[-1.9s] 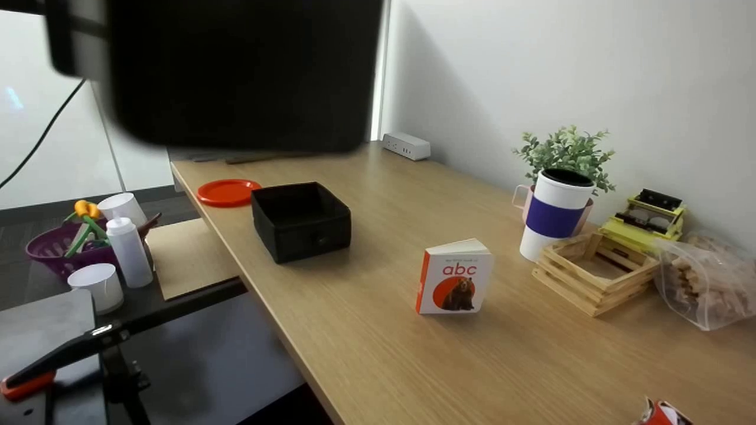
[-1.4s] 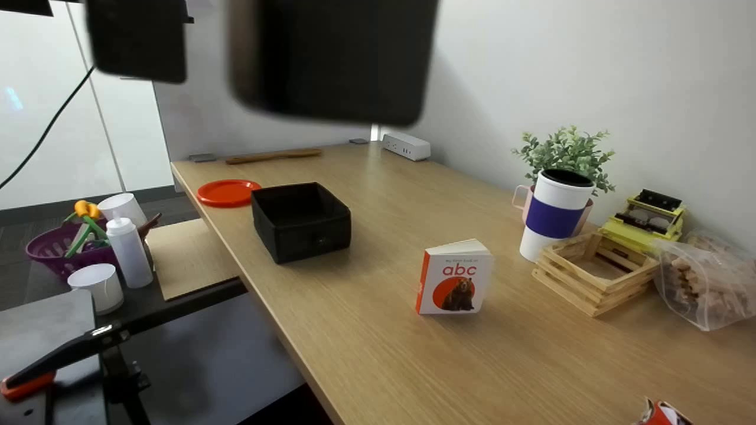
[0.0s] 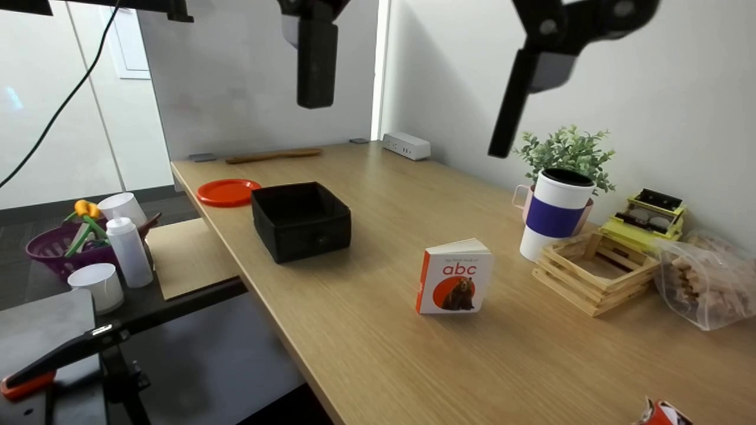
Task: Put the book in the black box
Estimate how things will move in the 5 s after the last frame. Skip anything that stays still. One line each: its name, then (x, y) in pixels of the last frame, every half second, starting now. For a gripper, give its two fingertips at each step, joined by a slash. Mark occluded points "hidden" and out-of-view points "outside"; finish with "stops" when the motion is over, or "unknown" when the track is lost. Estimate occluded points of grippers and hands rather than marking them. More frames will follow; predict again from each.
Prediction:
gripper: (498, 153)/(323, 112) (497, 113)/(375, 68) (514, 120)/(405, 72) (513, 127)/(407, 68) (500, 96)/(427, 36) (503, 105)/(472, 68) (505, 108)/(477, 73) (468, 110)/(448, 78) (454, 157)/(447, 130) (458, 171)/(452, 154) (459, 174)/(452, 158)

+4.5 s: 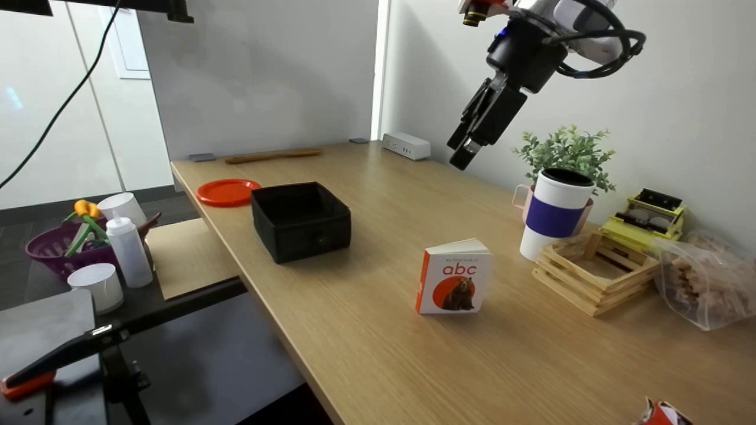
gripper: (458, 170)/(453, 152) (459, 174)/(452, 158) (467, 191)/(457, 176) (494, 236)/(460, 222) (502, 243)/(462, 228) (493, 244)/(458, 224) (477, 235)/(450, 213) (470, 247)/(449, 222) (475, 255)/(455, 230) (477, 255)/(457, 231) (470, 263)/(452, 237)

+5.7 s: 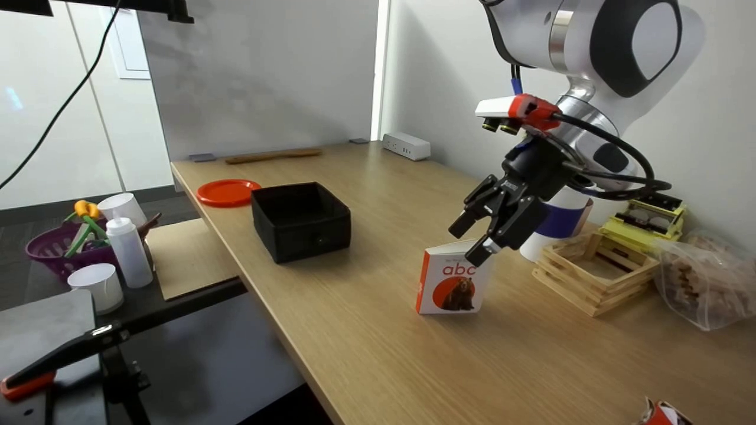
white and orange abc book: (454, 277) (453, 278) (453, 278) (455, 278) (471, 275) (475, 253) (474, 226) (475, 219) (477, 212) (475, 203) (460, 183)
gripper: (470, 266)/(453, 239) (457, 275)/(446, 256) (448, 275)/(445, 270) (453, 276)/(451, 272) (468, 272)/(466, 267) (473, 249)/(470, 245) (476, 216)/(469, 213) (480, 203)/(472, 200) (481, 206)/(473, 203) (490, 190)/(480, 189) (477, 168)/(466, 167)

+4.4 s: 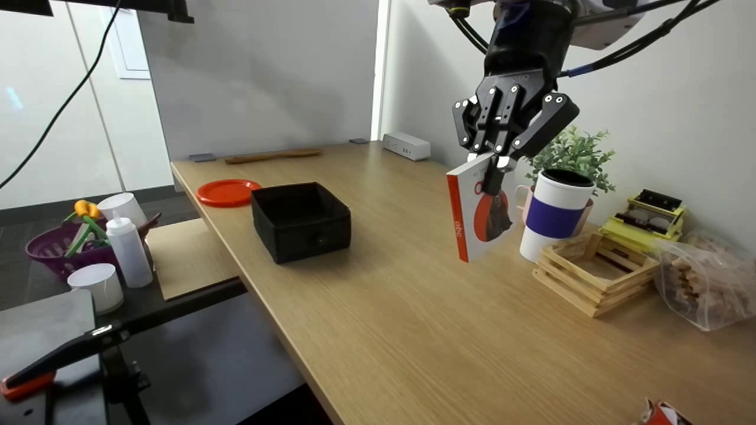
white and orange abc book: (478, 207) (463, 187) (446, 169) (429, 145) (412, 125) (395, 128) (377, 130) (357, 135) (331, 146) (307, 157) (291, 164)
gripper: (489, 196)/(478, 193) (482, 172)/(471, 170) (456, 159)/(446, 157) (439, 145)/(429, 143) (418, 127)/(408, 126) (386, 125)/(377, 122) (369, 129)/(361, 126) (369, 135)/(361, 132) (346, 145)/(338, 141) (314, 154)/(307, 150) (296, 164)/(291, 159)

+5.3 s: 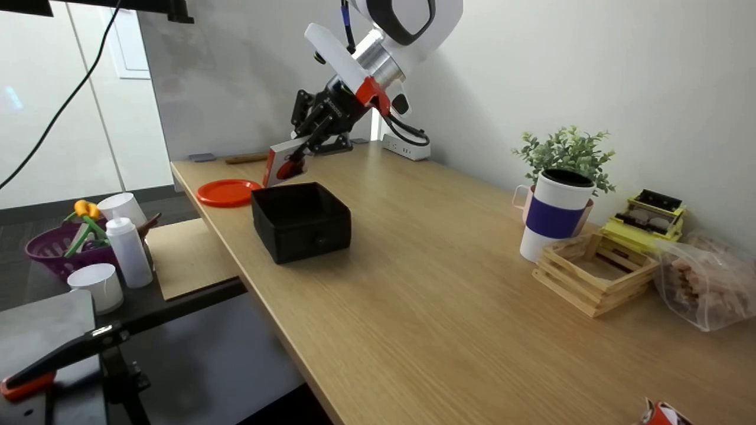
white and orange abc book: (285, 163) (292, 162) (300, 162) (306, 165) (311, 167) (317, 170) (303, 169) (277, 178) (274, 187) (288, 190) (290, 190)
black fabric box: (301, 221) (301, 221) (301, 221) (300, 222) (299, 223) (298, 224) (298, 224) (298, 226) (303, 231) (312, 238) (315, 237)
gripper: (294, 161)/(289, 156) (299, 160)/(295, 155) (306, 162)/(303, 156) (318, 173)/(317, 169) (311, 169)/(312, 166) (316, 167)/(317, 164) (303, 163)/(306, 161) (270, 169)/(274, 167) (268, 185)/(270, 183) (287, 184)/(287, 182) (288, 183)/(288, 181)

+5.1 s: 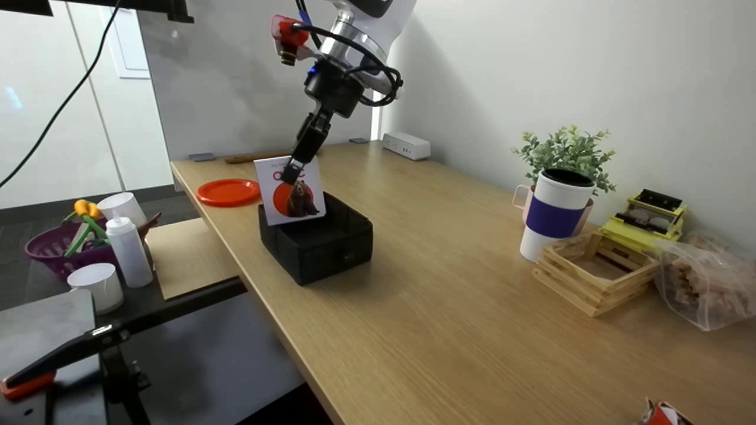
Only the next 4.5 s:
white and orange abc book: (291, 190) (299, 189) (307, 188) (323, 202) (329, 211) (330, 215) stops
gripper: (288, 183)/(288, 181) (290, 175)/(290, 173) (306, 179)/(305, 177) (324, 195)/(321, 193) (331, 207)/(327, 204) (331, 213)/(327, 209) (334, 212)/(320, 197) (322, 183)/(312, 166) (285, 148)/(290, 134) (245, 106)/(269, 90)

